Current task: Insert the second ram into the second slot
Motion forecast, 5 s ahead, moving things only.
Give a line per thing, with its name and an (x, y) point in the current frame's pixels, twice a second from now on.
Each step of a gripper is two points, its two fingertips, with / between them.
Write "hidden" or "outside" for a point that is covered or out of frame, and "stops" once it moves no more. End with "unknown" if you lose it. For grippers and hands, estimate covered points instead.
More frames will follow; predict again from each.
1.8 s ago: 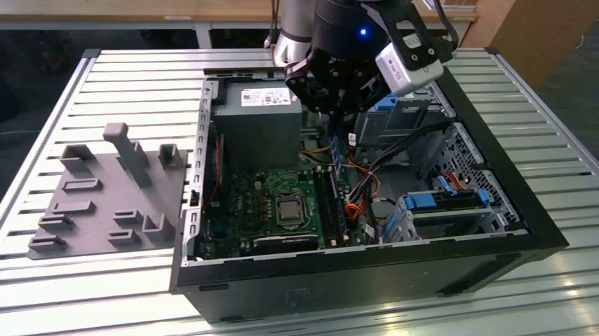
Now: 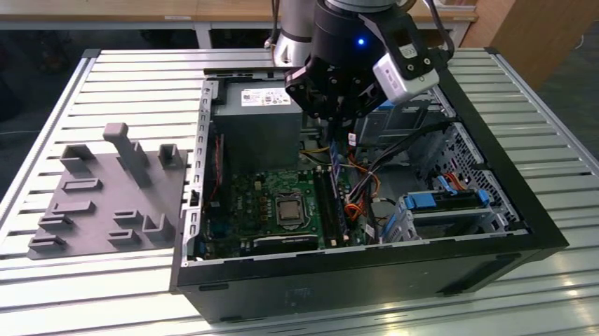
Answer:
blue RAM stick: (335, 160) (335, 161) (335, 162) (334, 163) (334, 164) (334, 166) (333, 167) stops
gripper: (335, 137)/(332, 137) (334, 138)/(332, 138) (334, 139)/(332, 139) (334, 140)/(332, 140) (334, 142)/(331, 142) (333, 143)/(331, 144) (333, 145)/(331, 145) stops

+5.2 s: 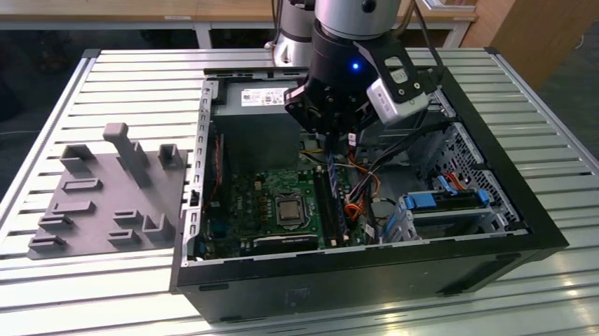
blue RAM stick: (332, 172) (332, 173) (332, 175) (331, 177) (331, 177) (331, 178) (331, 178) (331, 180) stops
gripper: (332, 150)/(330, 150) (332, 151)/(329, 151) (331, 153)/(329, 153) (331, 154)/(329, 154) (331, 155)/(328, 155) (330, 155)/(328, 155) (330, 156)/(328, 156) (330, 158)/(327, 158) stops

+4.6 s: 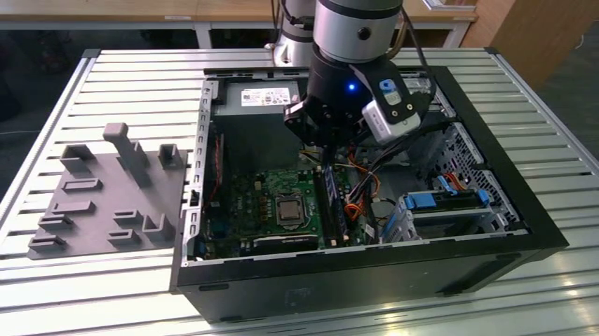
gripper: (329, 161)/(327, 161) (329, 163)/(327, 163) (329, 165)/(327, 166) (329, 166)/(326, 166) (328, 167)/(326, 167) (328, 168)/(326, 168) (328, 168)/(326, 168) stops

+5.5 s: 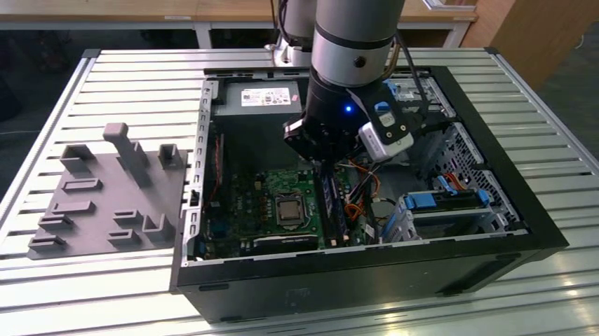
gripper: (327, 173)/(325, 173) (327, 174)/(325, 174) (327, 175)/(325, 175) (327, 177)/(325, 177) (329, 177)/(327, 177) (330, 178)/(328, 178) (330, 178)/(328, 178) (330, 179)/(328, 179) (329, 181)/(327, 181) stops

